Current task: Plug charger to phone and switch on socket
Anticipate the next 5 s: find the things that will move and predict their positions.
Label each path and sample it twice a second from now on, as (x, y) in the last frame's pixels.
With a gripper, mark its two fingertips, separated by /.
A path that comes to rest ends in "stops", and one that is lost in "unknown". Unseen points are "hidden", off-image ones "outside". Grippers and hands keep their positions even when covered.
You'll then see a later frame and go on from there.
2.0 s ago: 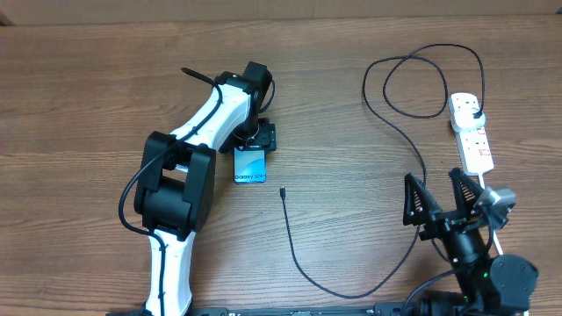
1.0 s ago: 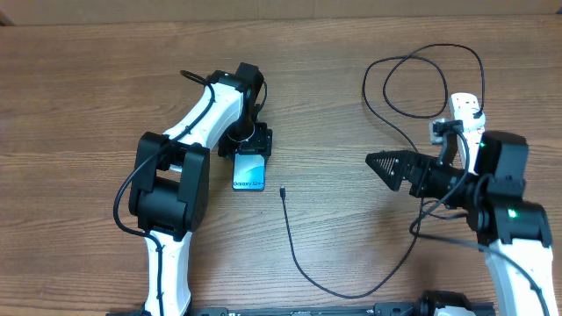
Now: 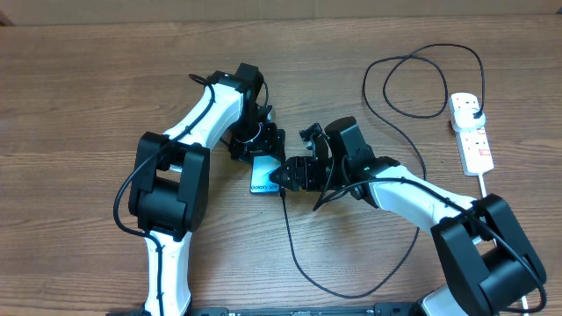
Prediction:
blue Galaxy smartphone: (267, 162) (273, 167) (274, 159) (276, 154) (278, 150) (280, 140) (289, 115) (287, 108) (286, 108) (286, 107) (286, 112)
robot's left gripper: (257, 162)/(284, 160) (263, 167)/(288, 164) (262, 158)/(289, 154) (268, 153)/(294, 148) (266, 152)/(293, 147) (265, 147)/(298, 138) (280, 114)/(289, 104) (286, 107)/(288, 102) (286, 107)/(288, 102) (289, 106)/(290, 104) (293, 109)/(293, 109)
robot's right gripper: (273, 177)/(290, 177) (277, 169)/(295, 170) (269, 164)/(285, 167) (265, 163)/(275, 167) (273, 165)/(273, 165) (277, 155)/(277, 155) (284, 133)/(284, 133) (282, 127)/(282, 127) (280, 128)/(280, 128) (279, 128)/(279, 128) (277, 130)/(280, 133)

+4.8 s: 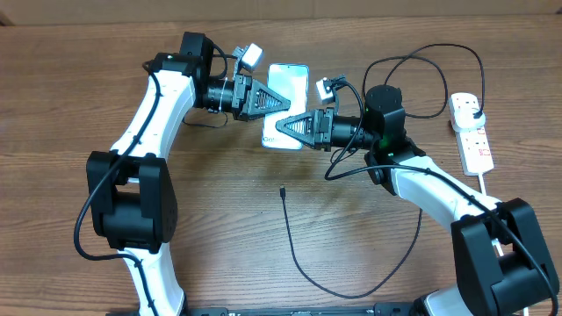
blue Galaxy smartphone: (285, 106) (288, 121) (290, 138) (292, 155) (299, 157) (306, 159) (306, 159) (307, 159) (311, 161) stops
robot's left gripper: (290, 105)/(290, 104) (296, 122)/(296, 121) (293, 139)/(293, 138) (300, 155)/(301, 154) (308, 157)/(309, 156) (308, 156)/(309, 155) (308, 156)/(309, 155) (308, 156)/(309, 155) (309, 155)/(309, 154) (318, 161)/(319, 160) (313, 159)/(313, 158)
robot's right gripper: (279, 128)/(279, 128) (286, 124)/(289, 130) (345, 97)/(344, 114) (372, 104)/(378, 121) (387, 96)/(404, 116) stops

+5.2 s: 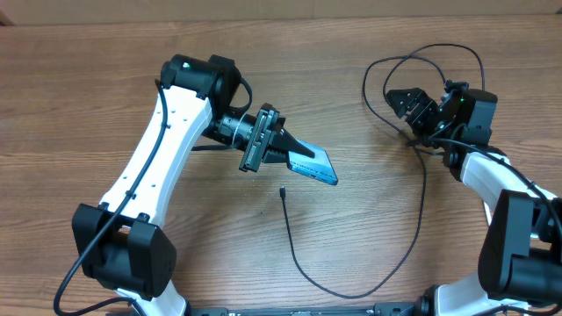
blue Galaxy smartphone: (311, 162) (313, 160) (313, 160) (313, 161) (315, 176) (335, 204) (326, 202) (285, 176) (256, 154) (244, 168) (238, 180)
robot's left gripper: (312, 157)/(313, 156) (313, 154)/(314, 153) (313, 154)/(314, 153) (313, 155)/(313, 154) (315, 173)/(315, 172) (334, 198)/(335, 197) (330, 199)/(331, 198) (267, 163)/(269, 163) (264, 133)/(265, 133) (236, 157)/(236, 157) (239, 173)/(239, 173)

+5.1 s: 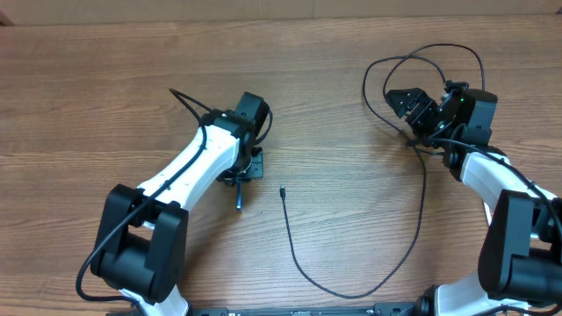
blue Galaxy smartphone: (239, 182) (240, 187) (241, 188) (243, 187) (247, 185) (249, 184) (249, 183) (249, 179) (250, 176) (251, 148) (240, 137)
robot's left gripper: (240, 176)/(241, 176) (237, 181)/(242, 181) (237, 181)/(242, 181) (237, 181)/(242, 180) (250, 174)/(251, 174) (249, 178)/(253, 178) (249, 173)/(251, 173) (246, 167)/(251, 167) (249, 164)/(250, 164) (249, 143)/(249, 143) (237, 129)/(238, 129)
robot's right gripper: (390, 95)/(408, 115) (390, 95)/(408, 115) (390, 95)/(408, 115) (390, 95)/(408, 115) (390, 95)/(408, 115) (390, 95)/(408, 115) (390, 95)/(408, 115) (390, 95)/(408, 115) (390, 95)/(408, 115) (390, 95)/(408, 115) (381, 108)/(397, 131)

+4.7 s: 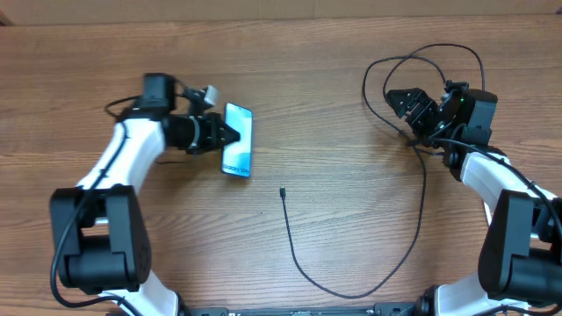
blue Galaxy smartphone: (237, 140) (242, 135) (244, 135) (248, 135) (249, 122) (244, 158) (243, 174) (244, 173) (244, 170) (244, 165) (238, 143)
robot's left gripper: (237, 135)/(237, 135) (243, 132)/(243, 132) (245, 132)/(245, 132) (249, 131)/(249, 131) (249, 118)/(249, 118) (243, 150)/(244, 149) (244, 162)/(245, 162) (244, 160)/(245, 160) (241, 165)/(247, 165) (244, 165)/(244, 165) (241, 130)/(242, 130)
robot's right gripper: (390, 95)/(408, 115) (368, 125)/(384, 145) (294, 157)/(323, 159) (284, 130)/(293, 131) (321, 150)/(332, 155) (319, 146)/(341, 153) (316, 145)/(345, 154) (318, 144)/(348, 153) (318, 144)/(348, 153) (316, 142)/(347, 150) (318, 148)/(334, 149)

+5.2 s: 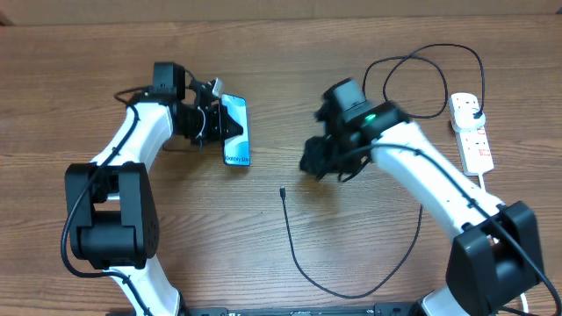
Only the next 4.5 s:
blue Galaxy smartphone: (234, 130) (224, 127) (226, 124) (226, 124) (226, 124) (226, 124) (226, 124) (226, 123) (220, 121) (220, 121)
black charger cable: (397, 151) (397, 151) (400, 152) (407, 148) stops
robot's left gripper: (242, 131)/(242, 131) (231, 126)/(232, 126) (233, 123)/(233, 122) (233, 122)/(233, 122) (233, 122)/(233, 122) (233, 122)/(233, 122) (233, 122)/(233, 122) (233, 121)/(233, 121) (227, 120)/(227, 120) (227, 120)/(227, 120)
robot's right gripper: (300, 170)/(323, 169) (281, 208)/(311, 201) (301, 223)/(328, 215) (309, 194)/(334, 194) (311, 187)/(330, 187) (308, 178)/(324, 179) (309, 174)/(331, 176) (318, 175)/(318, 175) (318, 180)/(323, 180) (318, 180)/(318, 180)

